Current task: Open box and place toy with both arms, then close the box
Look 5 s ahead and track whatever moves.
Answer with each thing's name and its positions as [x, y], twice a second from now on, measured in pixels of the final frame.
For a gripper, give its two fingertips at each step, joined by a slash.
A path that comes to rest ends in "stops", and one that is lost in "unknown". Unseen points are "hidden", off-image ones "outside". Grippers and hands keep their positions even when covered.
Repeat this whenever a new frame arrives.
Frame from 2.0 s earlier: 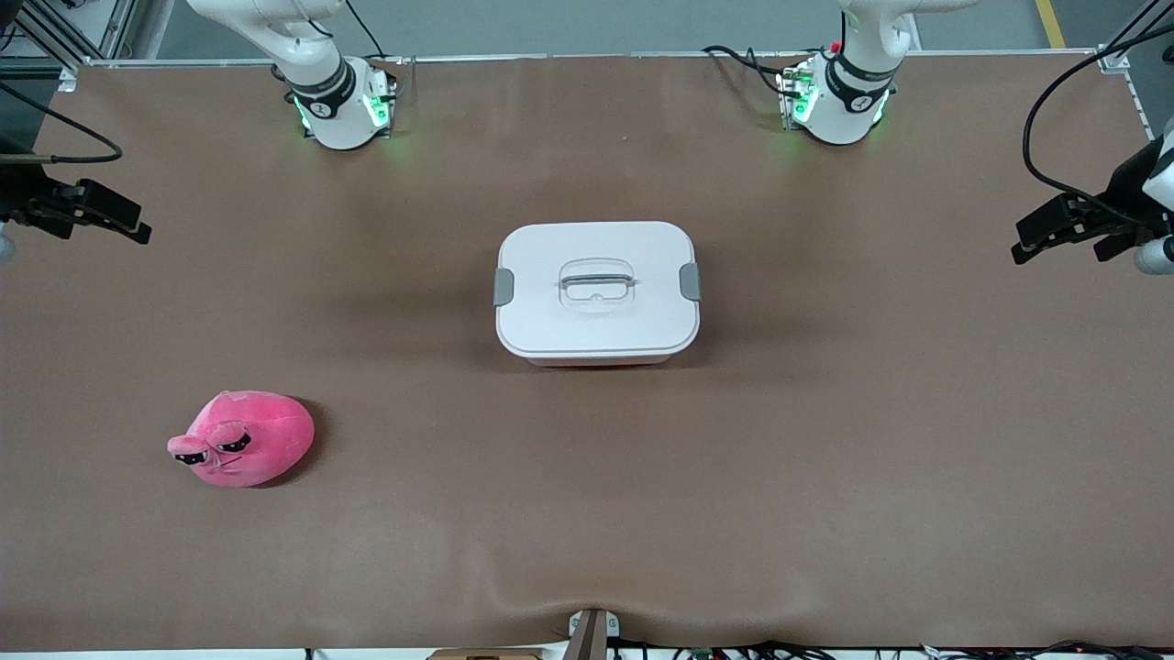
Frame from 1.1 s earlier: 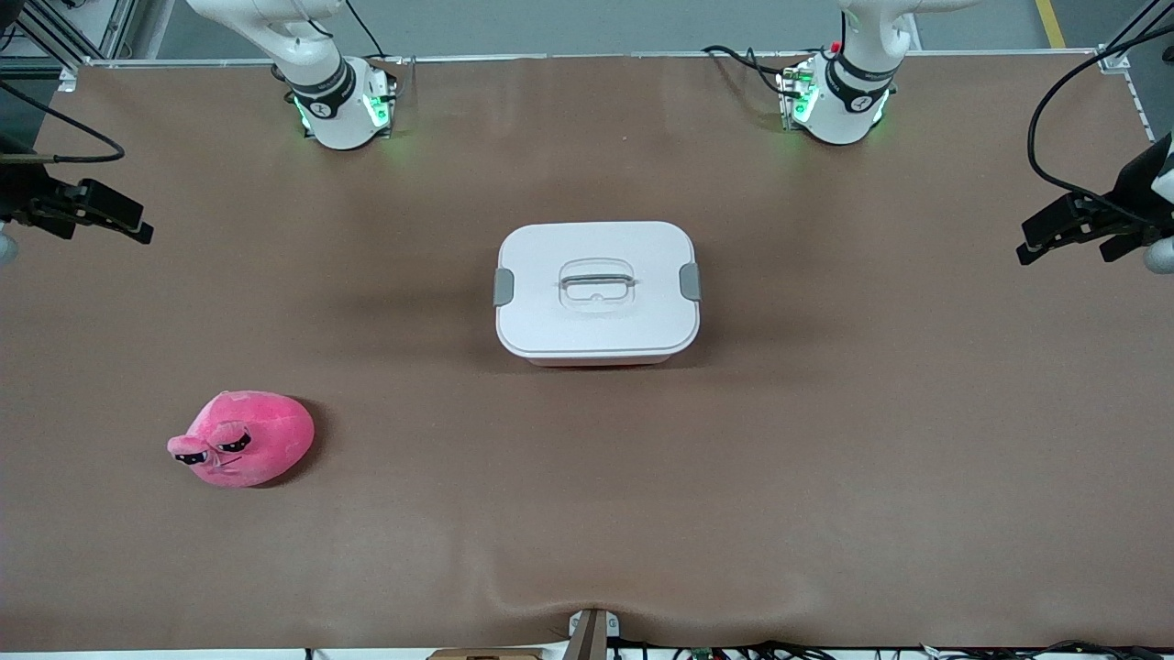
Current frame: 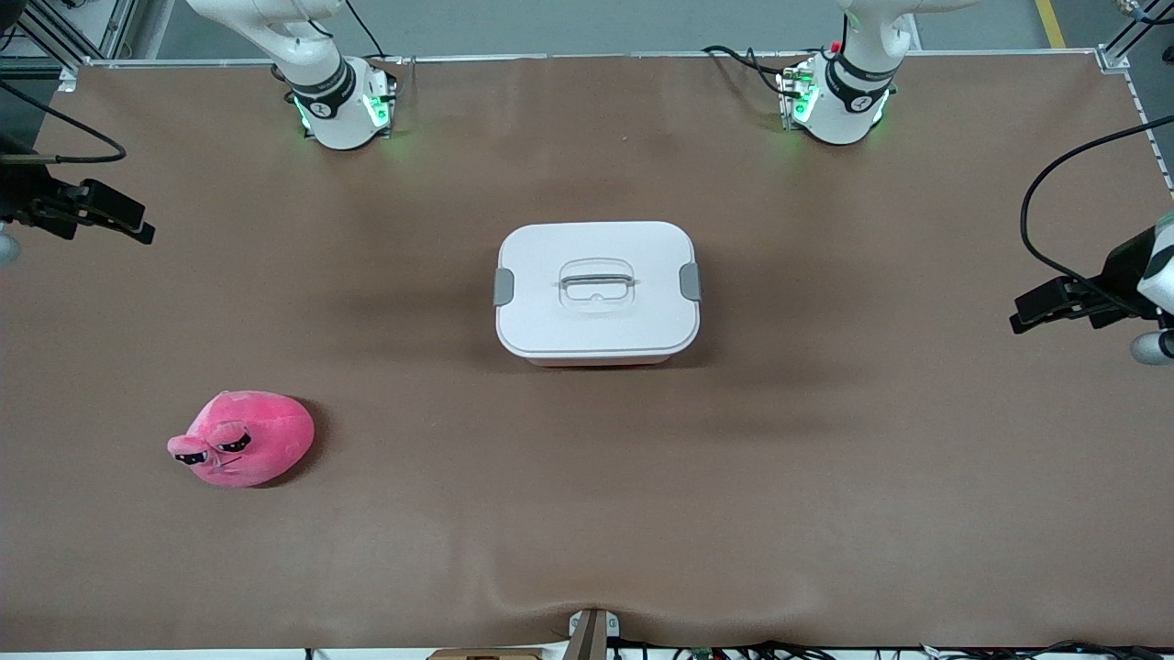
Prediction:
robot's left gripper: [1016, 328]/[1088, 323] [939, 336]/[1004, 317] [848, 331]/[905, 299] [787, 323]/[838, 285] [735, 314]/[779, 270] [693, 308]/[725, 257] [655, 304]/[671, 249] [636, 305]/[642, 250] [607, 302]/[609, 249] [598, 305]/[596, 254] [598, 302]/[596, 261]
robot's right gripper: [77, 232]/[149, 237] [78, 232]/[150, 237] [78, 233]/[150, 237] [78, 235]/[150, 239] [85, 250]/[156, 254] [145, 308]/[210, 310] [172, 334]/[234, 335] [233, 381]/[292, 379] [254, 405]/[310, 394] [238, 437]/[294, 409] [187, 461]/[240, 422]

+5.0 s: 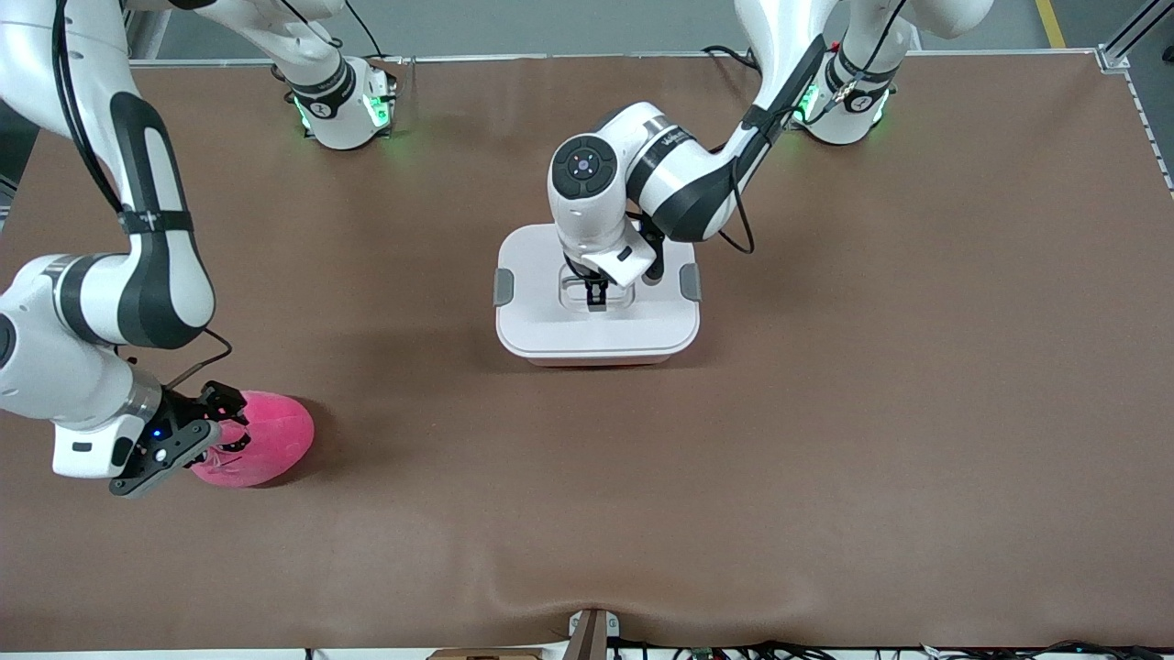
white box lid with handle: [596, 290] [596, 290] [596, 290] [595, 290] [600, 292] [612, 294] [666, 297] [745, 311] [808, 320] [848, 322] [875, 322]
pink plush toy: [246, 438] [246, 438] [246, 438] [246, 436] [247, 435] [248, 434] [251, 430] [285, 436] [333, 420] [389, 377] [444, 343]
robot's left gripper: [598, 301]/[597, 262] [598, 289]/[597, 278] [597, 285]/[597, 281] [595, 284]/[595, 280] [594, 281]/[594, 277] [611, 285]/[611, 281] [666, 289]/[666, 285] [742, 302]/[742, 298] [820, 316]/[820, 312] [872, 325]/[872, 320] [887, 319]/[886, 314]
robot's right gripper: [187, 460]/[240, 422] [205, 459]/[254, 421] [211, 452]/[257, 412] [218, 445]/[261, 405] [216, 448]/[258, 407] [220, 439]/[245, 412] [233, 419]/[241, 410] [246, 427]/[252, 418] [321, 408]/[322, 398] [391, 358]/[389, 349] [458, 300]/[453, 291]

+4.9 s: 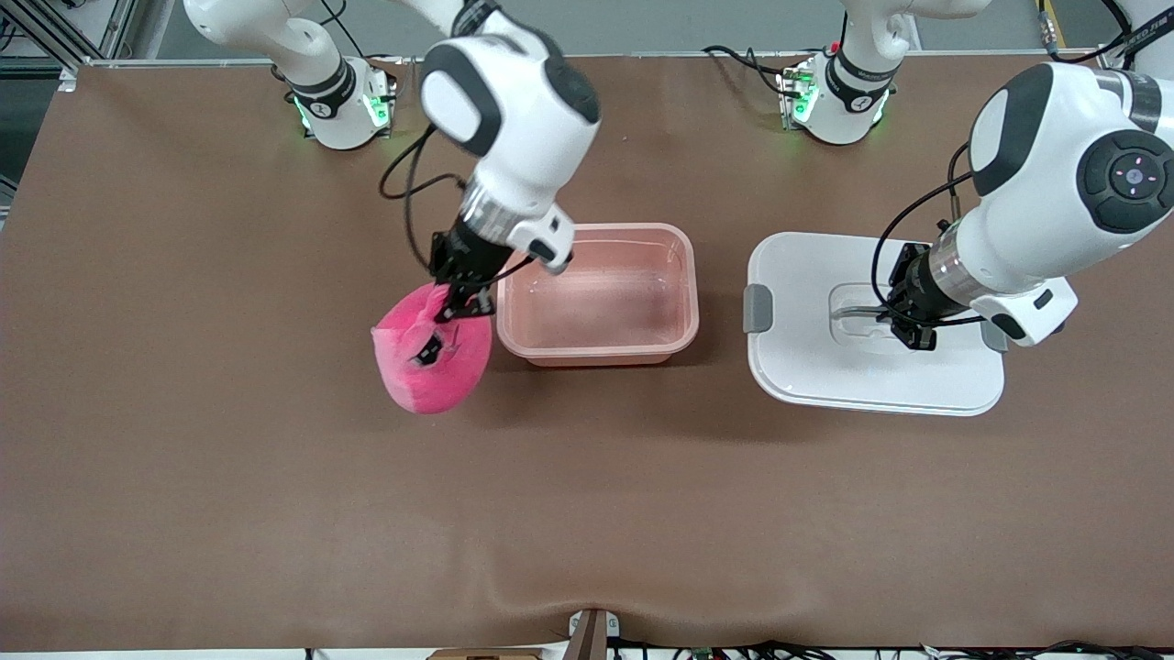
white box lid with handle: [875, 323] [876, 322] [877, 321] [877, 321] [877, 321] [873, 320] [856, 315] [825, 307] [773, 294] [714, 286] [669, 282]
pink plush toy: [433, 350] [479, 318] [513, 290] [537, 281] [601, 292] [609, 295] [609, 295] [609, 295] [609, 295] [609, 295] hidden
robot's left gripper: [884, 319]/[883, 314] [887, 317]/[887, 313] [885, 317]/[885, 312] [885, 317]/[885, 312] [884, 316]/[884, 312] [884, 316]/[883, 311] [873, 313]/[873, 309] [836, 304]/[836, 300] [776, 290]/[776, 286] [718, 282]/[718, 278] [671, 276]/[670, 272]
robot's right gripper: [440, 318]/[436, 309] [503, 268]/[497, 260] [526, 256]/[519, 249] [541, 243]/[525, 227] [557, 244]/[516, 203] [509, 266]/[481, 217] [426, 295]/[425, 240] [281, 336]/[311, 276] [153, 346]/[203, 292] [158, 338]/[220, 301] [168, 337]/[232, 313]

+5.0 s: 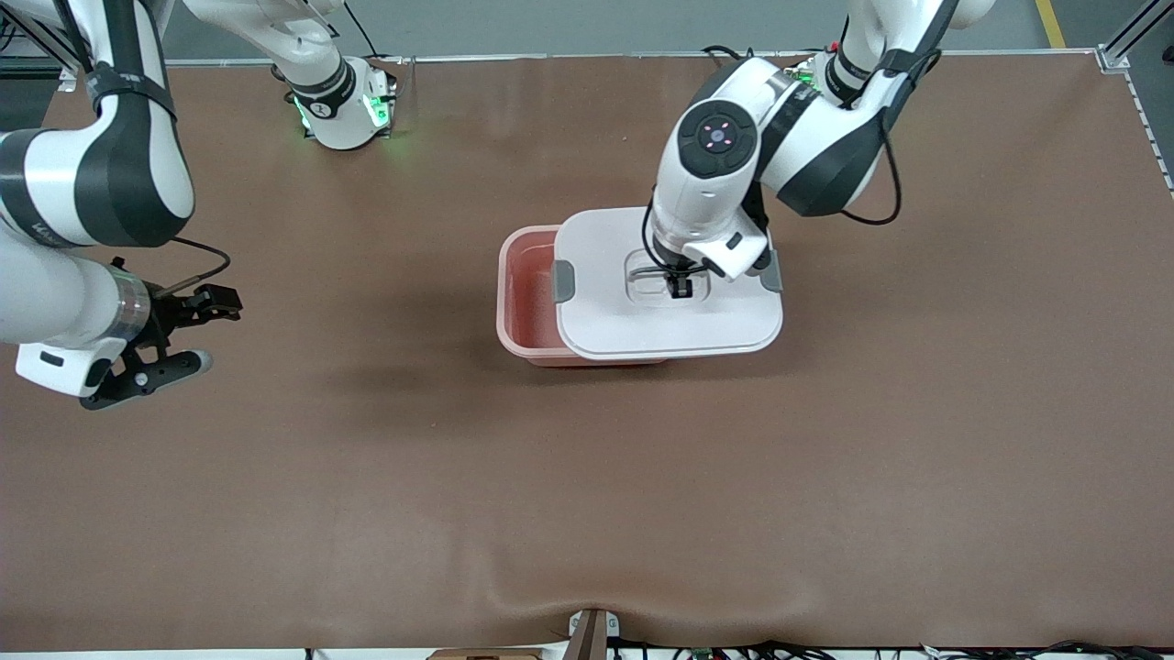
white box lid with handle: [668, 282] [641, 286] [613, 289] [603, 289] stops
robot's left gripper: [669, 276]/[668, 272] [630, 277]/[630, 274] [614, 282]/[613, 278] [603, 280]/[603, 276] [601, 281]/[601, 277] [600, 283]/[599, 280] [598, 285]/[597, 282] [596, 284]/[596, 280] [595, 287]/[595, 280] [596, 307]/[592, 267] [636, 320]/[637, 266]
robot's right gripper: [167, 338]/[232, 313] [143, 305]/[209, 289] [117, 274]/[185, 261] [88, 256]/[160, 250] [40, 247]/[119, 245] [50, 231]/[128, 230] [47, 234]/[125, 233] [50, 228]/[124, 227] [46, 230]/[120, 230] stops

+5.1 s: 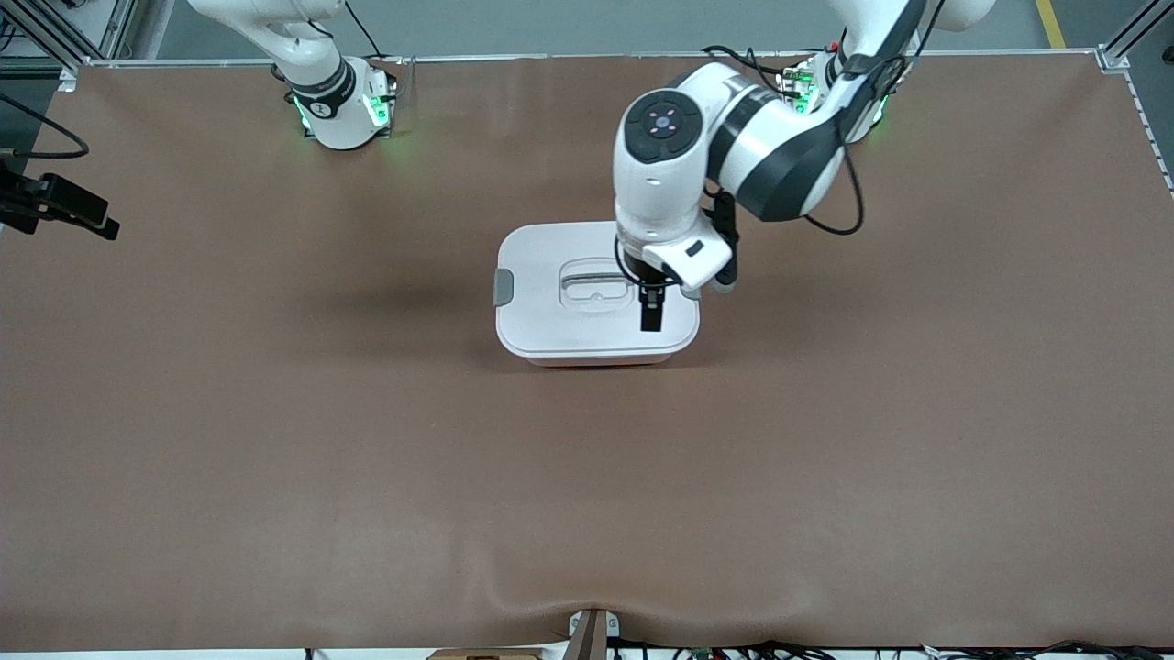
robot's left gripper: [649, 323]/[650, 268] [697, 335]/[701, 277] [741, 341]/[751, 282] [793, 350]/[812, 290] [849, 362]/[878, 306] [868, 360]/[911, 314] [891, 354]/[949, 321] [910, 332]/[976, 307] [938, 303]/[1012, 285] [959, 285]/[1033, 264] [976, 287]/[1051, 266]

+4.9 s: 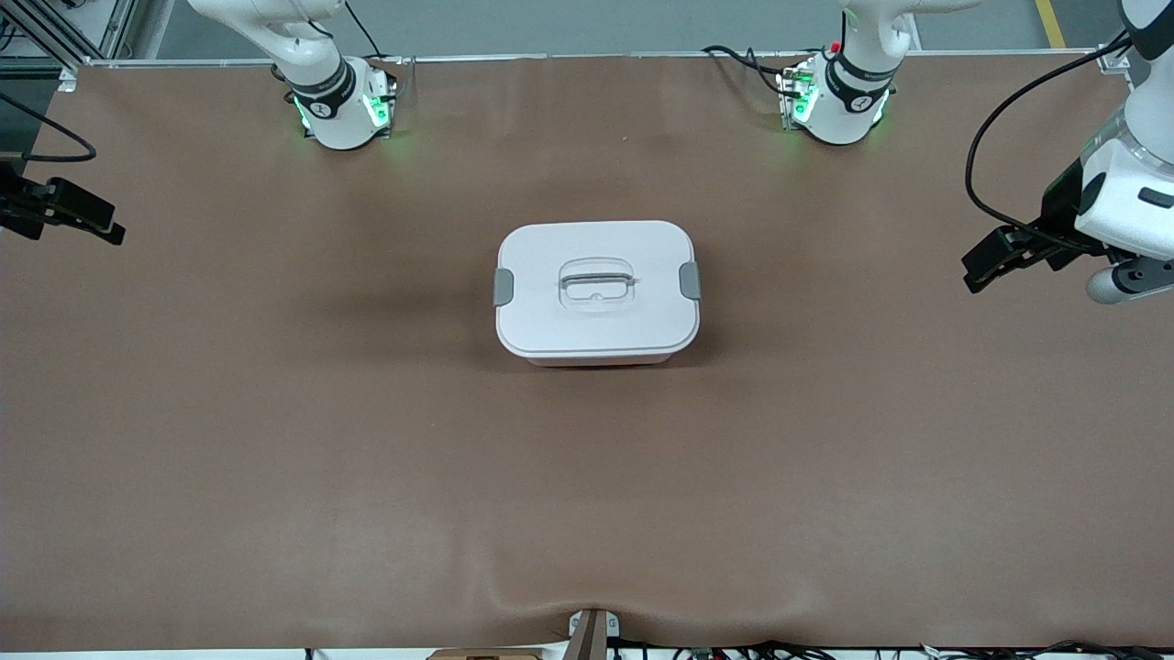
robot's left gripper: [973, 287]/[1047, 266] [998, 284]/[1074, 266] [1012, 245]/[1088, 230] [1023, 224]/[1102, 215] [1055, 229]/[1137, 225] [1048, 228]/[1131, 229] [1049, 229]/[1131, 228] [1043, 234]/[1121, 224] [1038, 235]/[1115, 224] [1009, 234]/[1089, 226] [1003, 232]/[1082, 226]

